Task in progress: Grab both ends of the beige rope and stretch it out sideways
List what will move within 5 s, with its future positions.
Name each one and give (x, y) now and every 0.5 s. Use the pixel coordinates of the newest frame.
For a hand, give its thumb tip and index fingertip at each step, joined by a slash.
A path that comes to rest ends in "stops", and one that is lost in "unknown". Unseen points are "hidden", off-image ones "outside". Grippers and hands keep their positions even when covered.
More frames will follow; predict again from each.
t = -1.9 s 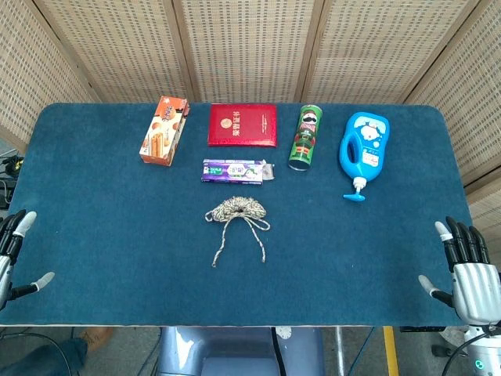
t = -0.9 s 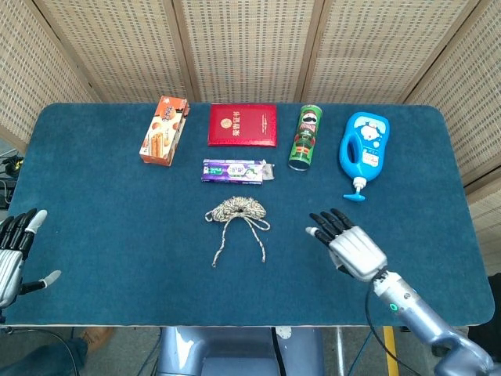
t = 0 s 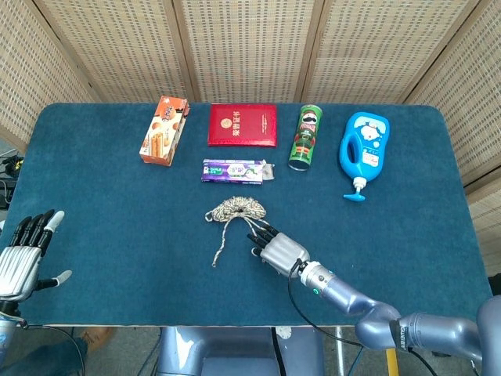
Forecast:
right robot hand: (262, 259)/(254, 251) (265, 259)/(261, 255) (277, 253)/(272, 247) (272, 246)/(266, 241) (259, 257)/(254, 253) (269, 249)/(265, 244) (279, 241)/(273, 231) (279, 243)/(274, 231) (278, 244)/(275, 232) (278, 245)/(276, 235) (278, 245)/(277, 237)

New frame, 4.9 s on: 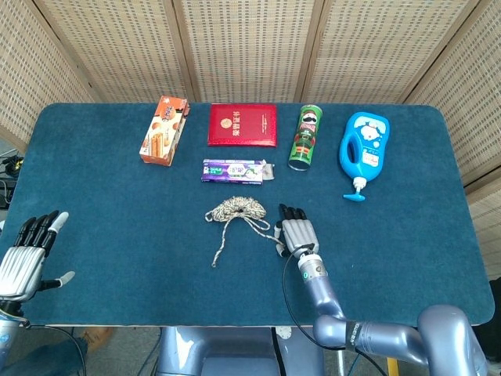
left robot hand: (74, 273)/(67, 213) (74, 273)/(69, 214) (113, 258)/(120, 219) (150, 247)/(168, 226) (188, 254)/(206, 239) (198, 250)/(213, 239) (212, 247)/(226, 238) (219, 245)/(232, 237) (222, 244)/(233, 237) (224, 244)/(231, 238) (223, 242)/(228, 238)

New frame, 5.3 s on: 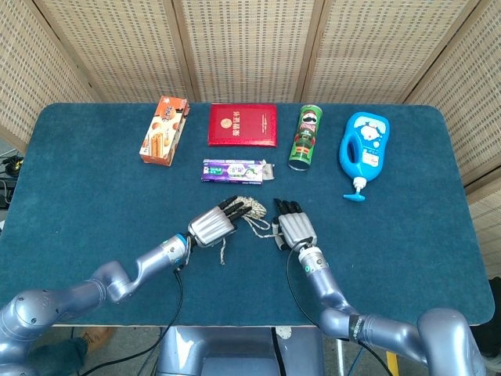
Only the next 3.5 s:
left robot hand: (222, 239)/(226, 237) (180, 217)/(184, 214) (147, 205)/(151, 202) (136, 205)/(140, 201) (128, 209)/(137, 187) (91, 230)/(96, 176) (50, 261)/(35, 201) (42, 273)/(24, 215)
right robot hand: (277, 237)/(276, 233) (299, 221)/(298, 216) (330, 214)/(328, 209) (343, 215)/(342, 210) (342, 218)/(340, 196) (355, 227)/(354, 177) (389, 247)/(389, 196) (406, 263)/(406, 212)

